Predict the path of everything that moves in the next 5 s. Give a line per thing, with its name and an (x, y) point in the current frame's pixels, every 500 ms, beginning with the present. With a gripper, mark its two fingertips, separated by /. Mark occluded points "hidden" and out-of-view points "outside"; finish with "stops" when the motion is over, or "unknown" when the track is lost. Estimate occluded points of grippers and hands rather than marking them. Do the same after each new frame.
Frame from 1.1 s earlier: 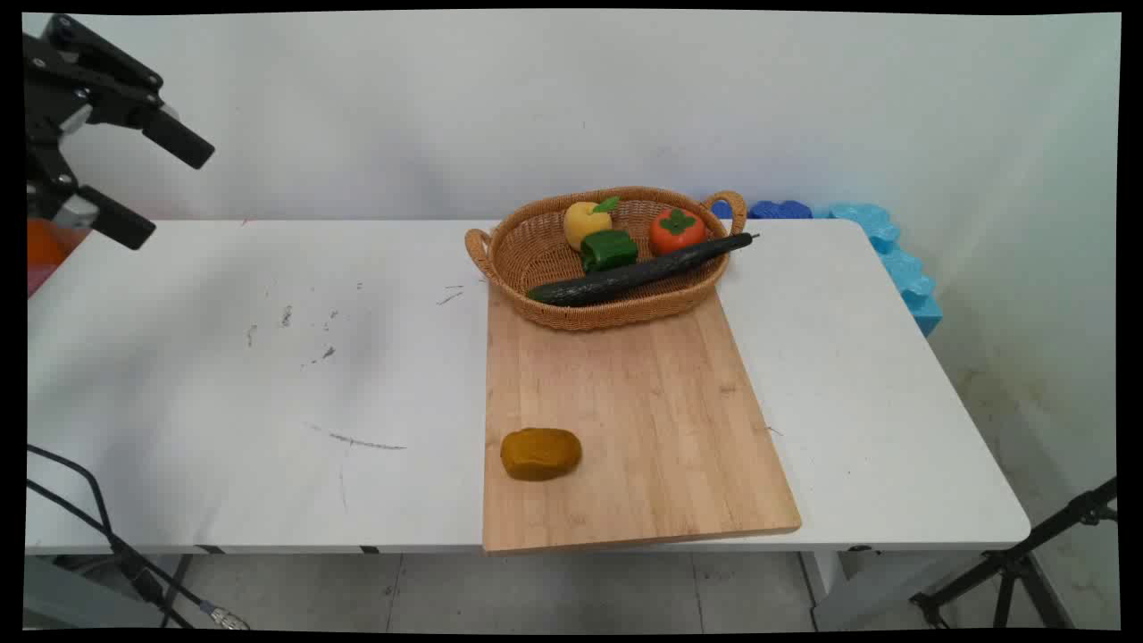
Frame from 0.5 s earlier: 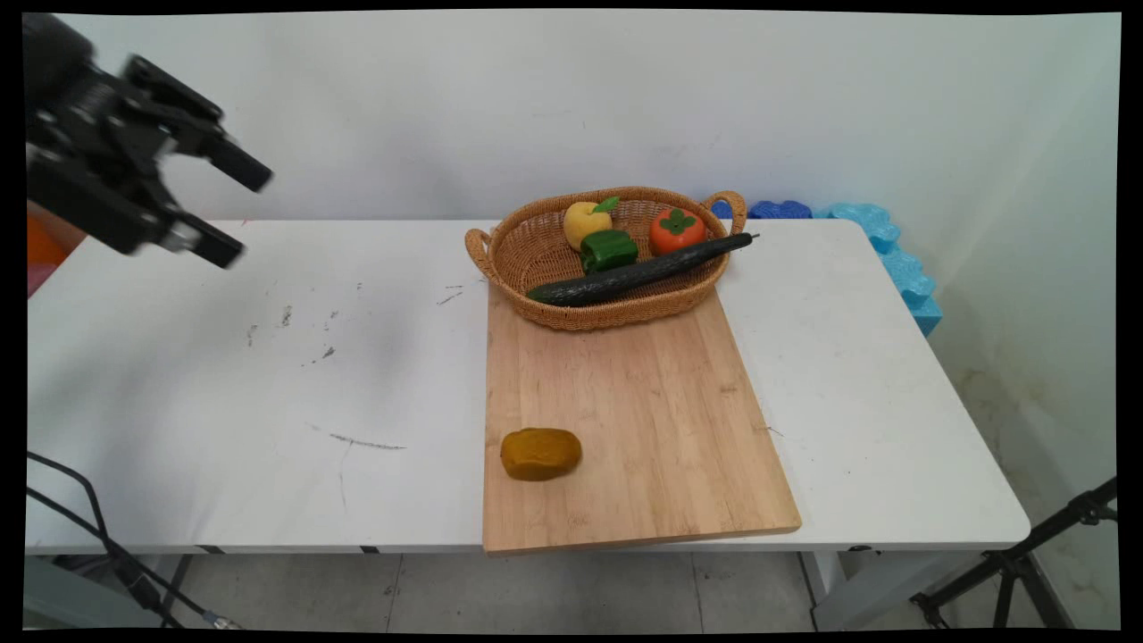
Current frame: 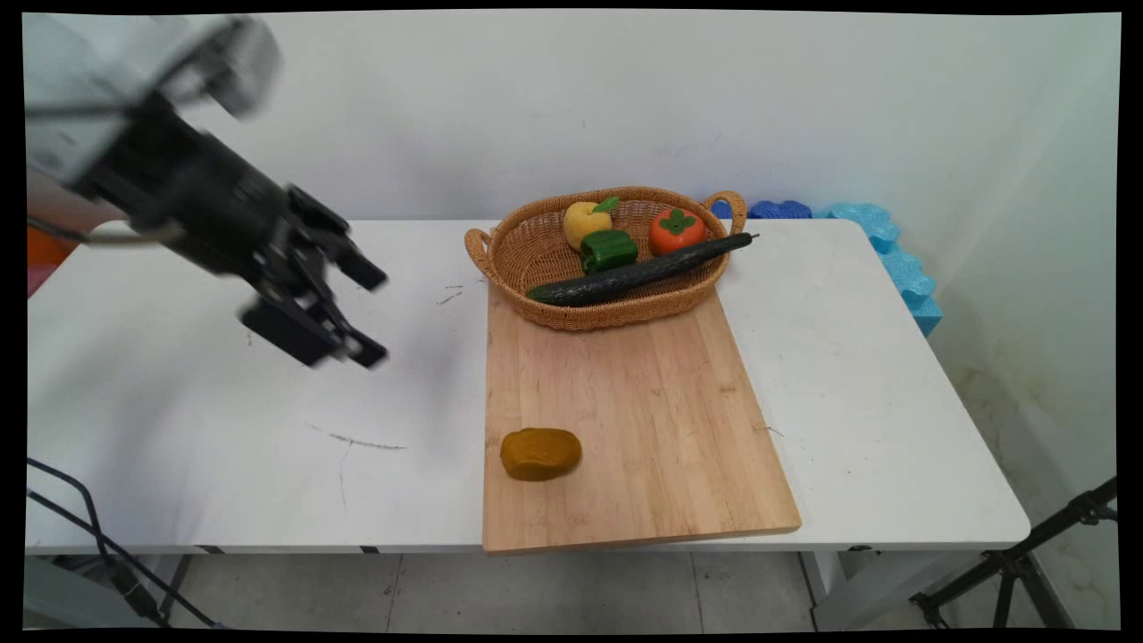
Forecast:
brown potato: (541, 454) (541, 454) (541, 454) (541, 450) (540, 434) (540, 417) (538, 359) (518, 237) (513, 204) (528, 216) (541, 227)
black robot gripper: (379, 357)/(380, 282) (456, 427)/(450, 352) (501, 462)/(496, 396) (531, 478)/(527, 422) (535, 458)/(531, 406) (539, 437)/(534, 390) (541, 373)/(534, 332) (530, 246)/(521, 218) (525, 211)/(518, 191) (539, 223)/(532, 204) (552, 234)/(545, 214)

